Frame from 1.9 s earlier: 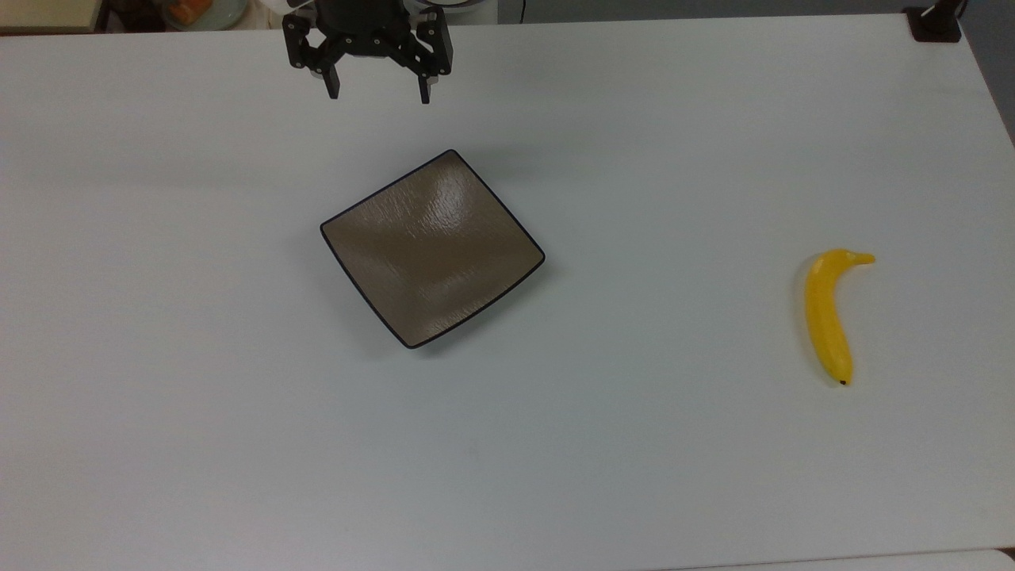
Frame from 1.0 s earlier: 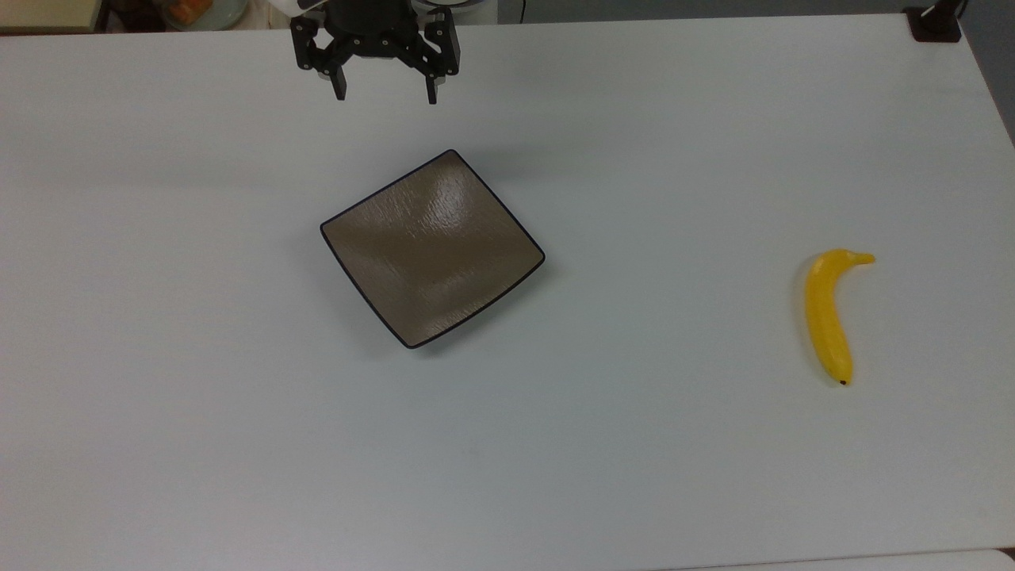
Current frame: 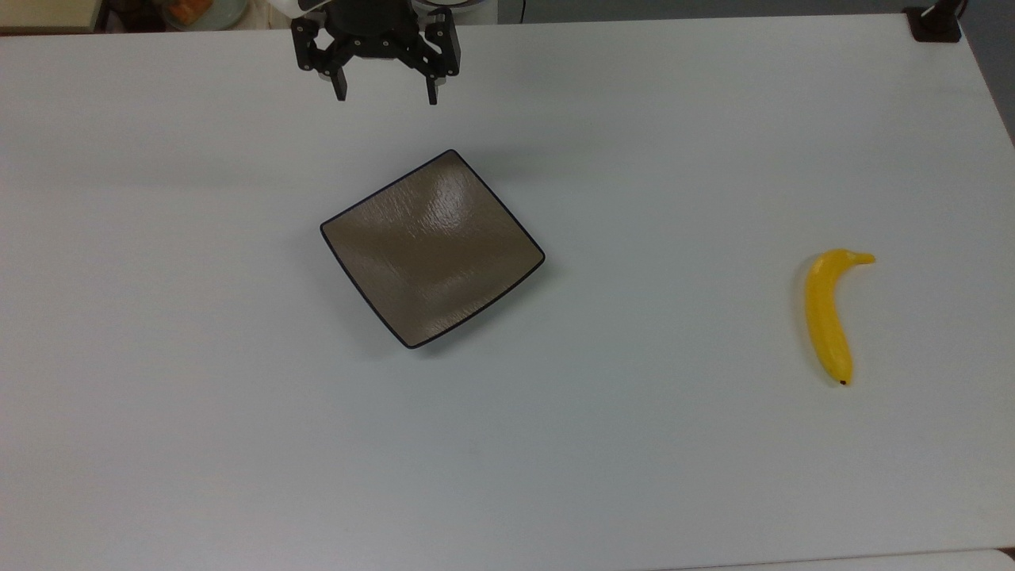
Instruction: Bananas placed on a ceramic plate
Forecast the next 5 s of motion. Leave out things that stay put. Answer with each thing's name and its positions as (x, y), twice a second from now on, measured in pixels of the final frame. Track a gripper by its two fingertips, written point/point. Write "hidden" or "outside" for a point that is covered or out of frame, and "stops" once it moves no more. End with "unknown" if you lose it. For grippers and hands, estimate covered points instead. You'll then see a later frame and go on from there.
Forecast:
gripper: (349, 95)/(431, 99) (350, 98)/(431, 101) (352, 115)/(433, 119) (423, 151)/(504, 159) (525, 179)/(605, 186) (664, 222)/(746, 222) (749, 258)/(828, 260) (777, 295)/(854, 297) (780, 301)/(853, 304) (798, 308)/(835, 309) (799, 316)/(823, 316)

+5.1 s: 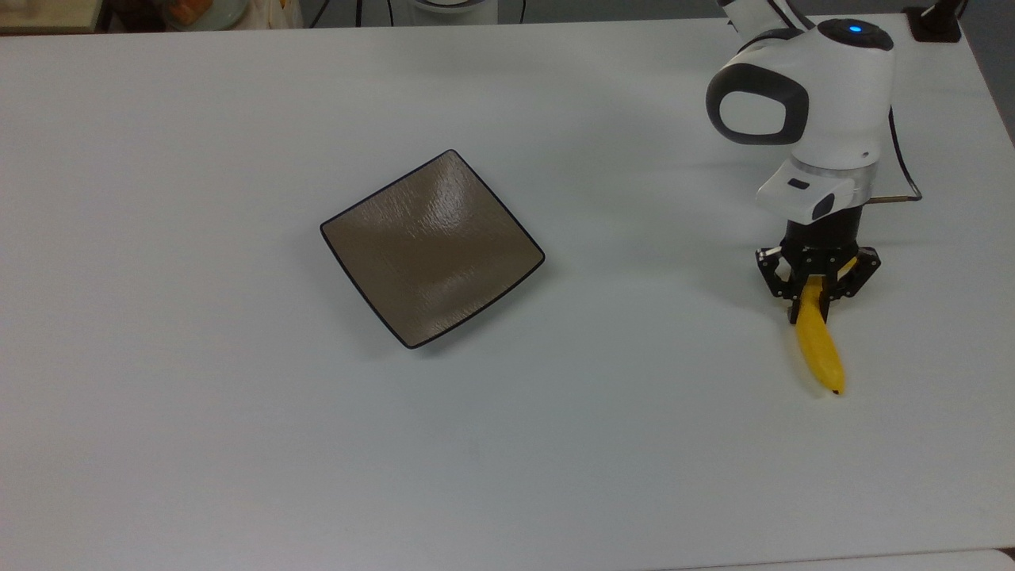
yellow banana: (820, 322) (778, 309) (736, 257) (671, 244) (609, 238) (543, 235) (470, 233) (441, 243) stops
gripper: (796, 319)/(819, 319) (758, 310)/(780, 309) (718, 256)/(739, 251) (660, 247)/(680, 241) (596, 247)/(618, 241) (520, 230)/(544, 226) (443, 227)/(467, 222) (418, 228)/(467, 216) (422, 222)/(495, 207) (463, 167)/(545, 155) (412, 102)/(495, 92)

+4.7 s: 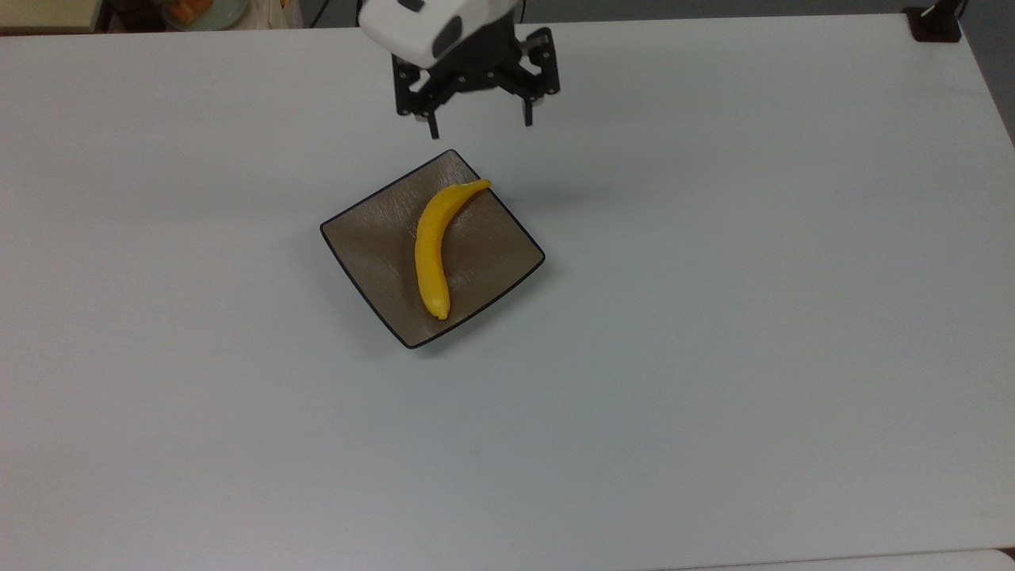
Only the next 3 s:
gripper: (440, 132)/(524, 121) (404, 83)/(485, 72) (410, 80)/(492, 68) (400, 80)/(482, 69) (398, 80)/(480, 69) (389, 80)/(471, 70) (389, 75)/(472, 74)

